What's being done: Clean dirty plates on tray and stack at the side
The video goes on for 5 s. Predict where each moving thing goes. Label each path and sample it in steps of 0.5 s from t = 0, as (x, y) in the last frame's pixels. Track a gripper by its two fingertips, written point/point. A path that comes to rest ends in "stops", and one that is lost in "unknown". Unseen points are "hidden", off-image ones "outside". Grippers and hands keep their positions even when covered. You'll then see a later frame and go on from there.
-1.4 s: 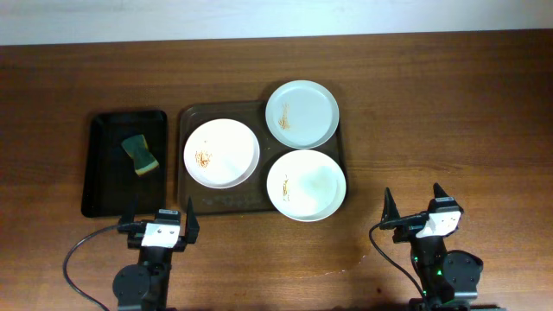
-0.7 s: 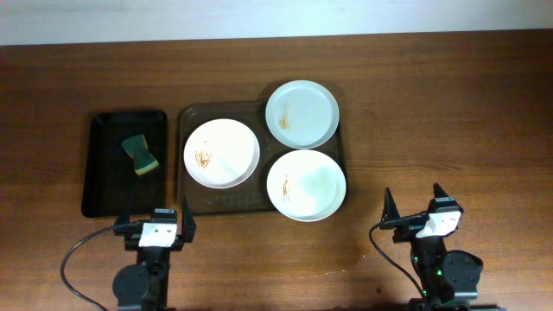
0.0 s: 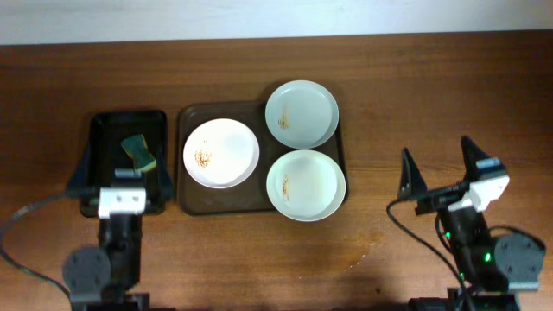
green and yellow sponge: (140, 155) (140, 155) (140, 155) (140, 155) (164, 150) (189, 146) (202, 153) (213, 152) (207, 162) (185, 146) (140, 138)
pale pink plate: (221, 153) (221, 153) (221, 153) (220, 153) (219, 153) (217, 152) (217, 151) (220, 147) (218, 156) (218, 153) (232, 140)
robot's left gripper: (92, 152)/(156, 153) (189, 115)/(222, 127) (114, 144)/(141, 129) (109, 142)/(132, 130) (141, 156)/(144, 154) (188, 128)/(188, 128) (206, 159)/(206, 159) (212, 154)/(212, 154) (197, 160)/(197, 160) (200, 143)/(200, 143) (134, 131)/(134, 131)
robot's right gripper: (405, 152)/(461, 139) (326, 102)/(354, 94) (240, 125)/(258, 122) (255, 150)/(255, 150) (253, 149)/(253, 149) (252, 151)/(252, 151) (251, 152)/(252, 152) (253, 149)/(254, 149) (251, 151)/(251, 151) (252, 150)/(252, 150) (263, 130)/(264, 130)

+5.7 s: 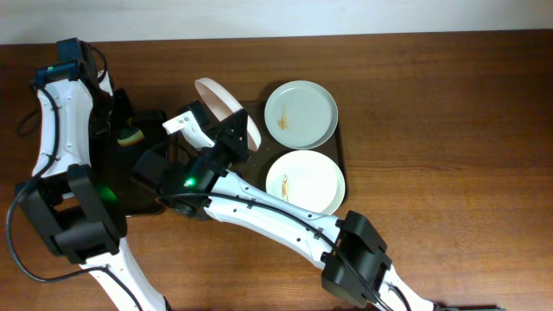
green and yellow sponge: (130, 134) (130, 134) (130, 134) (130, 134) (130, 134) (130, 133) (171, 131) (212, 151) (213, 159) (212, 162) (221, 159)
pale pink plate: (228, 114) (328, 97) (396, 127) (392, 138) stops
cream white plate: (306, 185) (306, 185) (306, 185) (306, 185) (288, 181) (243, 171) (238, 171) (235, 162) (231, 164) (229, 166) (233, 157)
robot's left gripper: (128, 126)/(128, 126) (128, 126)/(128, 126) (128, 126)/(128, 126) (128, 126)/(128, 126) (128, 126)/(128, 126) (128, 126)/(128, 126) (169, 118)/(169, 118) (220, 144)/(220, 144) (245, 158)/(245, 158) (213, 166)/(213, 166) (201, 157)/(201, 157)
robot's right gripper: (243, 113)/(243, 113) (369, 95)/(370, 95) (424, 151)/(431, 154) (359, 155)/(374, 160) (340, 192)/(342, 192) (289, 169)/(289, 169) (269, 160)/(279, 164) (269, 166)/(270, 166) stops

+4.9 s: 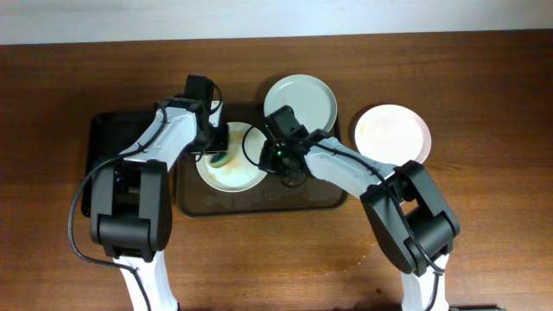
green and yellow sponge: (219, 157) (229, 168) (188, 150) (147, 132) (139, 128) stops
cream white plate: (233, 156) (231, 161) (241, 142) (250, 123) (252, 116) (345, 96) (396, 130) (392, 136) stops
pale blue plate: (300, 108) (300, 108) (300, 108) (300, 108) (300, 108) (300, 108) (300, 108) (300, 108) (300, 108) (281, 135) (274, 145)
robot's left gripper: (216, 150)/(216, 150) (232, 162)/(232, 162) (178, 105)/(178, 105) (138, 118)/(138, 118) stops
robot's right gripper: (268, 166)/(268, 166) (267, 167)/(267, 167) (267, 169)/(267, 169) (279, 130)/(279, 130) (274, 119)/(274, 119) (358, 96)/(358, 96) (430, 144)/(431, 145) (367, 89)/(388, 102) (319, 125)/(331, 131) (306, 159)/(308, 160) (286, 131)/(309, 132)

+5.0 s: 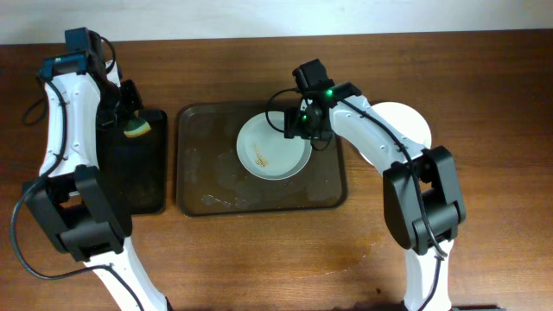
green and yellow sponge: (137, 126) (147, 124) (179, 129) (234, 145) (241, 135) (239, 142) (231, 147) (234, 146) (237, 138) (234, 135) (211, 115)
pale blue plate: (274, 145) (265, 138) (260, 135) (260, 135) (258, 135) (252, 138) (246, 143) (245, 142) (246, 138) (255, 136) (275, 127)
robot's left gripper: (135, 117)/(135, 117) (140, 116)/(140, 116) (182, 109)/(182, 109) (242, 133)/(242, 133) (249, 123)/(249, 123) (236, 140)/(236, 140) (231, 129)/(231, 129) (257, 137)/(257, 137) (217, 139)/(217, 139) (257, 131)/(257, 131) (189, 79)/(189, 79)
robot's right gripper: (286, 131)/(309, 132) (300, 136)/(308, 138) (294, 146)/(294, 146) (294, 145)/(294, 146) (294, 145)/(294, 145) (284, 143)/(284, 143) (280, 144)/(281, 144) (280, 144)/(281, 144) (277, 147)/(277, 147) (280, 146)/(280, 146) (306, 138)/(306, 138)

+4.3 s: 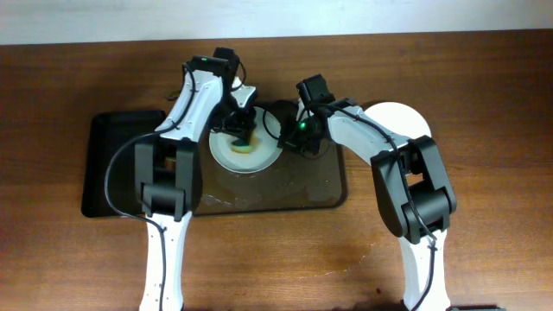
green and yellow sponge: (243, 143) (220, 123) (197, 103) (179, 87) (176, 88) (159, 86) (138, 94) (134, 125) (130, 155) stops
pale blue plate: (246, 139) (267, 130) (288, 122) (310, 116) (355, 125) (396, 134) stops
robot's left gripper: (249, 137)/(249, 137) (208, 73)/(208, 73) (184, 80)/(184, 80) (182, 80)/(182, 80) (182, 80)/(182, 80) (155, 64)/(155, 64) (131, 119)/(131, 119) (113, 138)/(152, 126) (127, 61)/(176, 53) stops
robot's right gripper: (280, 146)/(280, 146) (280, 145)/(280, 145) (364, 117)/(364, 117) (332, 118)/(332, 118) (422, 125)/(423, 126) (416, 151)/(426, 157) (367, 114)/(397, 122) (366, 123)/(396, 129) (436, 122)/(496, 132) (450, 95)/(514, 102) (406, 176)/(456, 172)

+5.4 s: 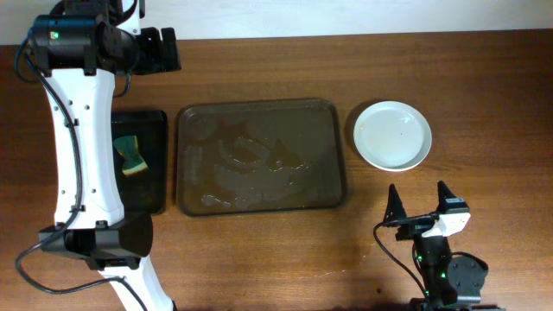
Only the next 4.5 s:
robot's left gripper: (128, 62)/(177, 54) (128, 62)/(177, 54) (123, 50)/(174, 42) (117, 71)/(171, 74) (127, 168)/(178, 169) (138, 195)/(186, 198) stops

